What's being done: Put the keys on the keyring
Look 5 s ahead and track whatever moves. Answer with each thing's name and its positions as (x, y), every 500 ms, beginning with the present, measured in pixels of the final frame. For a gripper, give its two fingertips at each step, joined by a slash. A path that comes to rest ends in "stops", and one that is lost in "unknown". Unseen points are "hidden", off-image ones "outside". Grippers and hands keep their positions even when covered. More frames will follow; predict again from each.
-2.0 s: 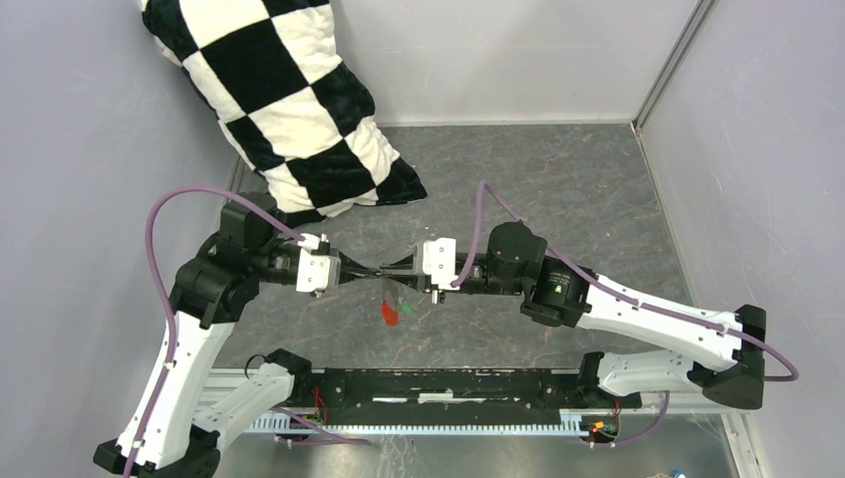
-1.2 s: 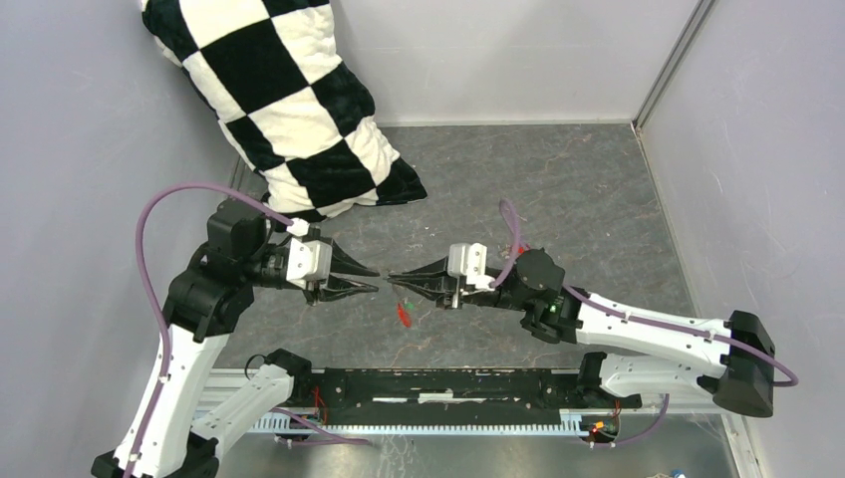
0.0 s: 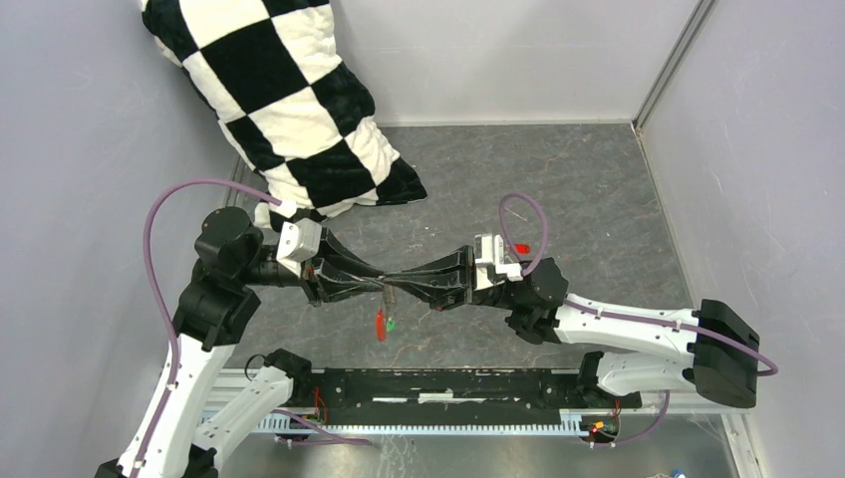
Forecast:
key with green tag: (391, 321) (409, 308) hidden (396, 310) (395, 310) (395, 323) (401, 317) (397, 313) stops

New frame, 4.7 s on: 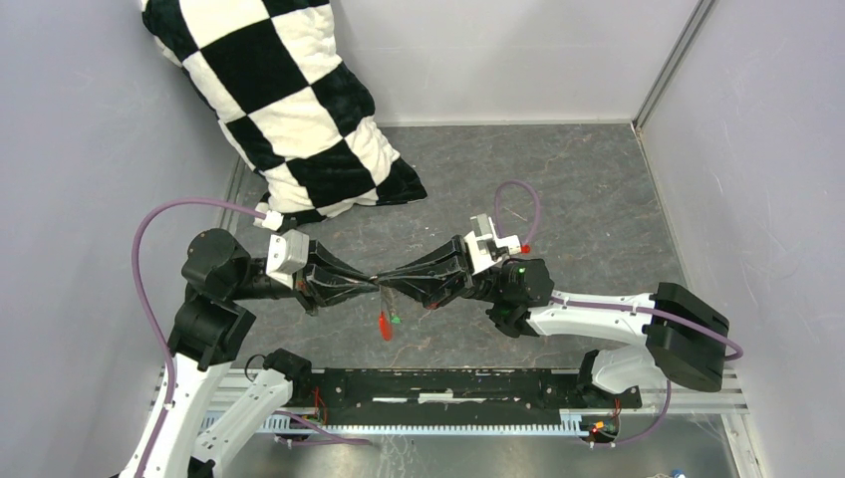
keyring with red-tipped metal fob: (384, 310) (387, 310) (384, 310) (382, 309) (383, 302) (385, 296) stops
key with green tag: (393, 316) (392, 316) (391, 319) (391, 315) (391, 311) (390, 305) (389, 298) hidden (396, 314) (396, 317) (392, 310)
robot's right gripper: (376, 277)/(376, 277) (377, 277)/(377, 277) (377, 278)/(377, 278) (376, 277)/(376, 277) (401, 280)/(402, 239) (465, 220)/(486, 206) (500, 246)/(512, 240) (495, 246)/(508, 238) (498, 247)/(503, 243) (492, 249)/(492, 249) (486, 257)/(493, 251)

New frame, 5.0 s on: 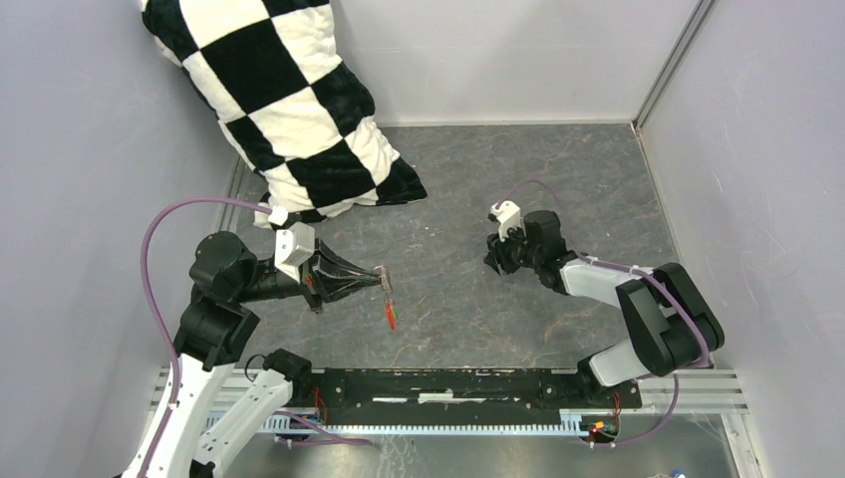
robot's right gripper: (484, 259)/(492, 252) (485, 251)/(489, 248) (488, 253)/(493, 248) (487, 252)/(498, 244) (498, 251)/(506, 247) (495, 255)/(508, 248) (501, 257)/(513, 251) (507, 251)/(507, 251) (506, 247)/(506, 247) (510, 254)/(511, 254) (505, 252)/(515, 245)

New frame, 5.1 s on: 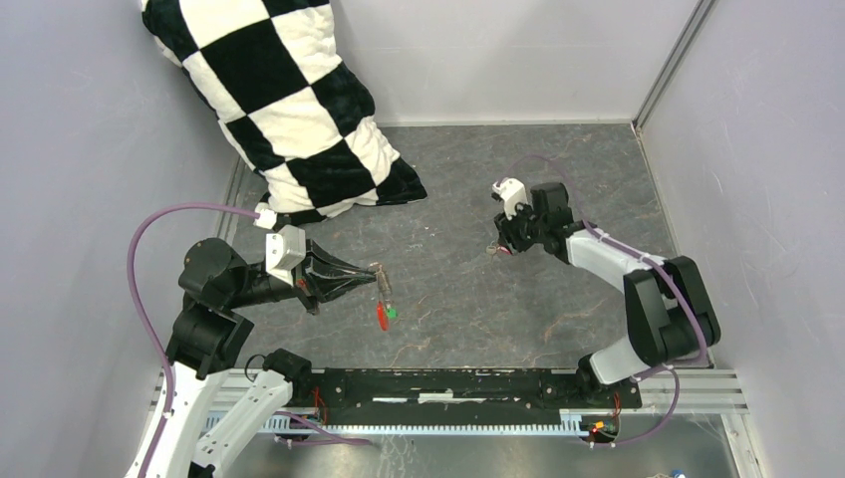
keyring with red-tipped metal fob: (383, 297) (384, 292) (383, 291) (383, 290) (384, 291) (385, 293) (386, 286) (387, 279) (380, 285) (380, 295) (380, 297)
key with red tag: (500, 250) (503, 248) (503, 251) (502, 257) (484, 260) (462, 261) (428, 272) (396, 291) (385, 289) (393, 281) (390, 287)
robot's left gripper: (377, 274)/(377, 274) (377, 269)/(377, 269) (377, 269)/(377, 269) (377, 268)/(377, 268) (377, 268)/(377, 268) (378, 267)/(378, 267) (380, 259)/(380, 259) (378, 255)/(378, 255) (374, 263)/(374, 263) (375, 270)/(375, 270) (375, 273)/(375, 273)
robot's right gripper: (500, 241)/(508, 233) (495, 238)/(501, 231) (492, 247)/(496, 242) (496, 251)/(499, 247) (498, 251)/(498, 251) (461, 258)/(461, 258) (415, 275)/(415, 275) (389, 281)/(389, 281) (381, 276)/(381, 276) (386, 268)/(386, 268) (382, 275)/(382, 275)

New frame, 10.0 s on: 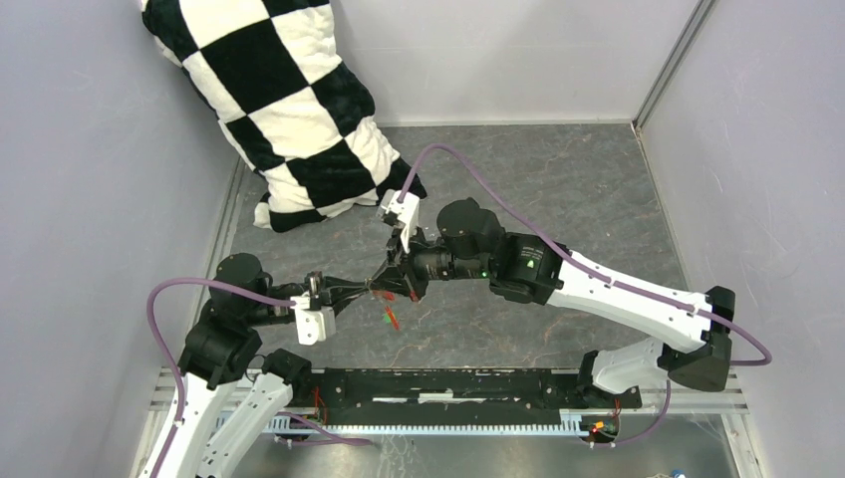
key with green tag: (385, 314) (395, 312) (392, 328) hidden (391, 309) (391, 331) hidden hidden (400, 313) (392, 324) (376, 310)
key with red tag: (383, 293) (383, 297) (385, 302) (388, 292) (390, 289) (391, 288) (389, 288) (389, 287) (386, 280) stops
robot's right gripper: (369, 284)/(369, 284) (370, 297)/(370, 297) (375, 293)/(375, 293) (381, 282)/(381, 282) (381, 277)/(381, 277) (380, 276)/(380, 276) (379, 276)/(379, 276) (380, 276)/(380, 276) (377, 270)/(377, 270) (376, 270)/(376, 270) (384, 260)/(384, 260)

